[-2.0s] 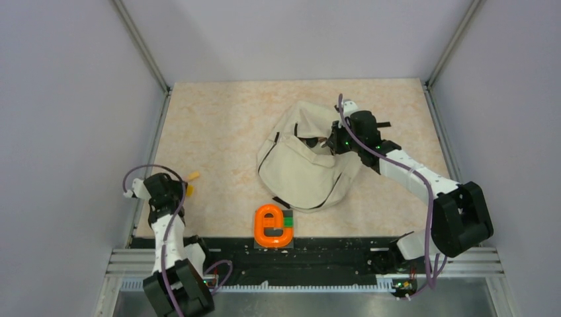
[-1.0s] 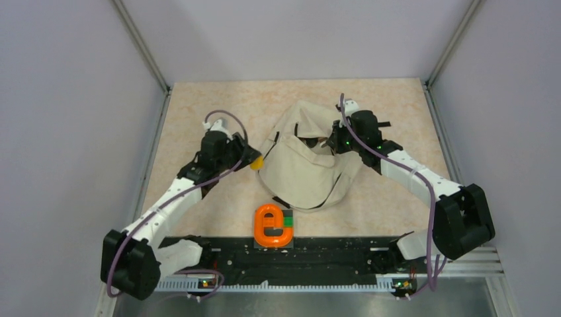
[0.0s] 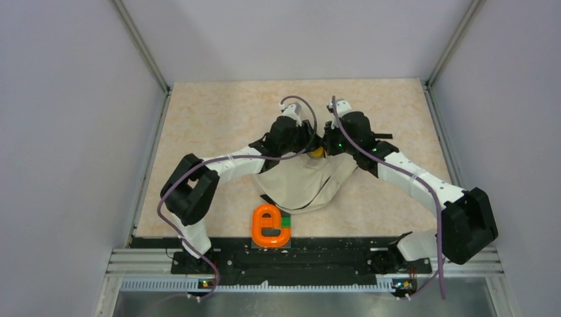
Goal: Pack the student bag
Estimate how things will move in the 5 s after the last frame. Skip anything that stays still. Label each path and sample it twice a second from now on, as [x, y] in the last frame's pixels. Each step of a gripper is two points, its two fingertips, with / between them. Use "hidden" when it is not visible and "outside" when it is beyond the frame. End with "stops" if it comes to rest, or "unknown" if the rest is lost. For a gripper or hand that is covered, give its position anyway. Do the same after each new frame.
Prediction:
orange and pink highlighter: hidden hidden hidden [187, 180] hidden hidden [186, 177] [188, 179] [189, 180] [198, 177] [239, 178]
robot's left gripper: [315, 143]/[323, 142] [318, 142]/[327, 141] [308, 146]/[324, 145] [259, 149]/[281, 148] [197, 184]/[212, 166] [184, 188]/[190, 169] [179, 174]/[183, 161] [182, 171]/[187, 162] [178, 177]/[185, 170] [182, 178]/[186, 175] [240, 161]/[245, 159]

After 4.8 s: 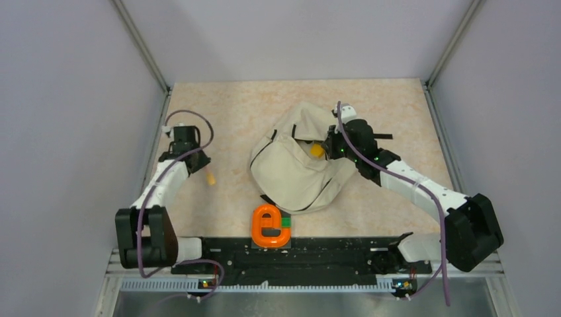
small yellow block: [317, 150] [317, 150] [320, 152] [322, 153] [323, 153] [322, 153] [321, 152] hidden hidden hidden [323, 163]
orange and pink highlighter: [209, 174] [273, 183] [306, 168] [318, 158] [319, 154] [316, 156] [315, 153] hidden hidden hidden hidden
robot's left gripper: [201, 165]/[206, 162] [276, 169]/[281, 168] [318, 155]/[322, 155] [322, 139]/[326, 138] [319, 138]/[323, 137] [308, 143]/[322, 141] [302, 160]/[316, 160] [312, 167]/[318, 166] [326, 158]/[328, 158] [313, 156]/[326, 156] [274, 142]/[290, 139]
robot's right gripper: [322, 144]/[323, 144] [323, 144]/[323, 144] [324, 145]/[324, 145] [325, 145]/[326, 145] [325, 146]/[325, 146] [324, 148]/[325, 147] [324, 148]/[325, 148] [324, 148]/[325, 148] [324, 149]/[325, 149] [325, 148]/[326, 148] [322, 159]/[323, 159]

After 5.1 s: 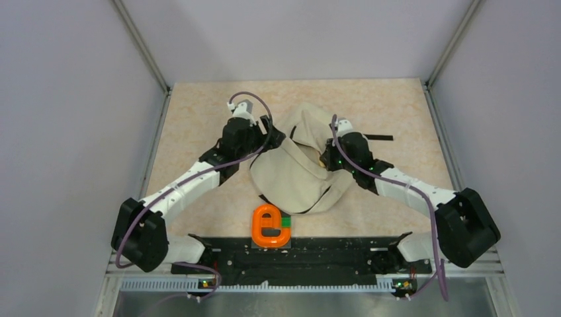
robot's left gripper: [268, 140]/[284, 135] [264, 145]/[279, 139] [265, 148]/[279, 142] [264, 152]/[278, 146] [266, 151]/[280, 144] [267, 138]/[279, 131] [277, 136]/[284, 132] [284, 133]/[284, 133] [284, 133]/[284, 133] [285, 130]/[285, 130] [287, 128]/[287, 128]
robot's right gripper: [320, 158]/[321, 158] [317, 166]/[327, 163] [314, 150]/[319, 148] [313, 152]/[314, 152] [295, 132]/[308, 127] [285, 136]/[295, 131] [289, 131]/[289, 131] [299, 140]/[300, 139] [314, 152]/[314, 152] [327, 162]/[328, 161] [334, 167]/[335, 167]

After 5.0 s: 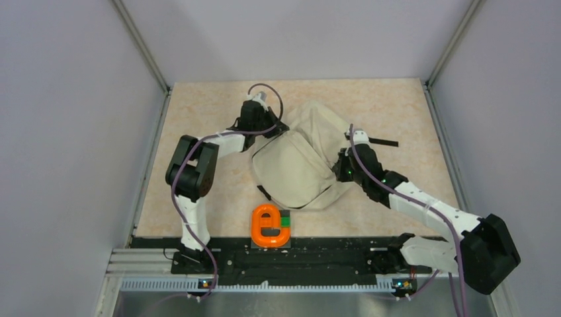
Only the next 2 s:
robot's left gripper: [287, 127]/[287, 127] [287, 127]/[287, 127] [258, 119]/[276, 114] [202, 135]/[223, 125] [173, 151]/[200, 143]
robot's right gripper: [335, 168]/[335, 168] [334, 171]/[338, 171] [337, 159]/[361, 157] [382, 138]/[407, 144] [398, 140]/[426, 149]

